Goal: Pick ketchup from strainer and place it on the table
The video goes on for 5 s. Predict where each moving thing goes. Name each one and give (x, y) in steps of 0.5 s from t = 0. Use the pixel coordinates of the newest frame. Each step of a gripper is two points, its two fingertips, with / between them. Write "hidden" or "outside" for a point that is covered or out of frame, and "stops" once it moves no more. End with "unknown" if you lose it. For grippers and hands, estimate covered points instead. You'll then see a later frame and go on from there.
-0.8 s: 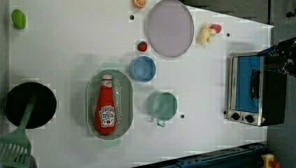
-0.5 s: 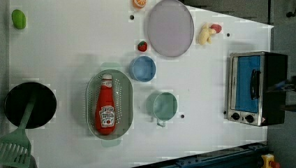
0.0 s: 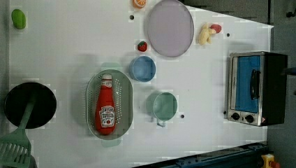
red ketchup bottle: (106, 107) (106, 107) (106, 107) (106, 107) (107, 107) (108, 106) (106, 104) (113, 103) (128, 105) (153, 92) (184, 81)
black robot gripper: (282, 72)/(294, 89) (202, 96)/(225, 105) (152, 116)/(176, 123) (113, 124)/(131, 137) (107, 123)/(125, 131) (103, 121)/(120, 125) (98, 118)/(115, 119) (105, 118)/(123, 119) (118, 121)/(137, 122) (144, 105)/(164, 107) (176, 91)/(193, 96)

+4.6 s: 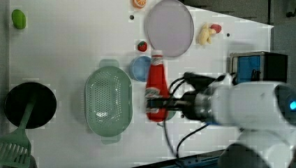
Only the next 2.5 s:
red ketchup bottle: (157, 90) (188, 79) (220, 69) (228, 73) (209, 78) (194, 87)
black robot gripper: (147, 103)/(167, 105) (180, 89)/(197, 94) (212, 75)/(227, 84) (222, 76)/(235, 86) (203, 83)/(215, 91) (196, 85)/(209, 95)

